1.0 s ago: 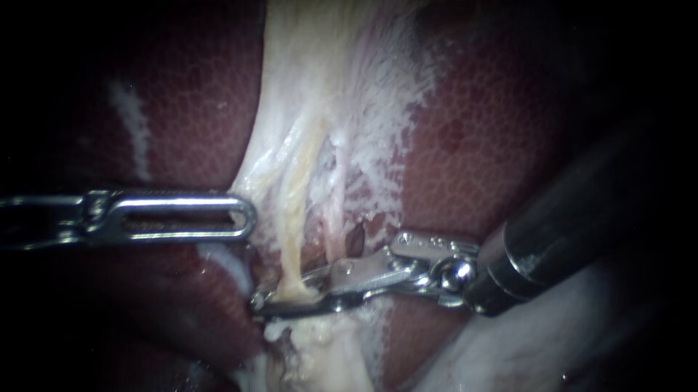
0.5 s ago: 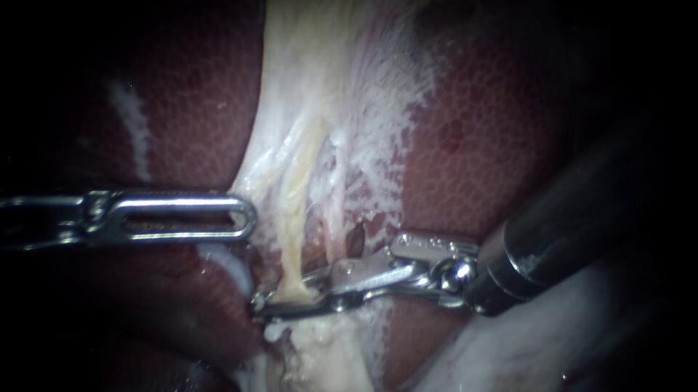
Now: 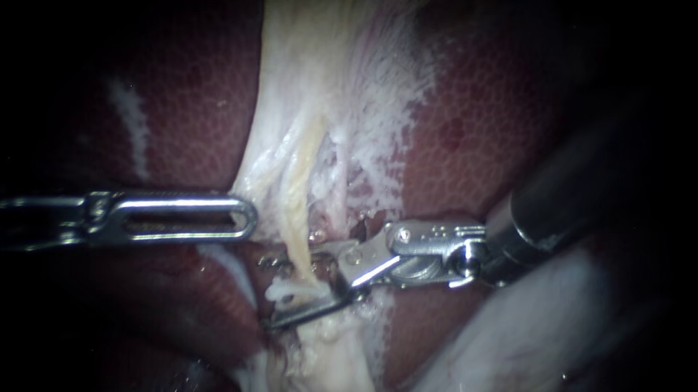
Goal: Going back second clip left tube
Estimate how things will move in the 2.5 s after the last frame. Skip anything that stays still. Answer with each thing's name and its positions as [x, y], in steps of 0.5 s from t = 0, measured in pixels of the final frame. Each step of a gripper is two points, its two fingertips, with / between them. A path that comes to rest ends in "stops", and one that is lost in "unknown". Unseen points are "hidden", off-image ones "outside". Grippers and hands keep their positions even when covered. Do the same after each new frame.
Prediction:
white surgical clip: [297, 291] [300, 292] [301, 295] [303, 295] [308, 294] [315, 292]
white surgical clip: [294, 318] [299, 313] [300, 315] [302, 314] [306, 312] [310, 311]
yellowish tube (cystic duct): [296, 209] [298, 209] [300, 210] [302, 210] [312, 210] [324, 209]
left gripper: [255, 213]/[253, 222] [255, 215]/[253, 223] [255, 215]/[253, 223] [260, 216]/[258, 225] [280, 217]/[278, 226] [305, 218]/[303, 226]
right gripper: [260, 261]/[266, 324] [290, 254]/[298, 326] [373, 222]/[385, 301] [417, 186]/[425, 264] [425, 180]/[433, 258] [424, 181]/[432, 260]

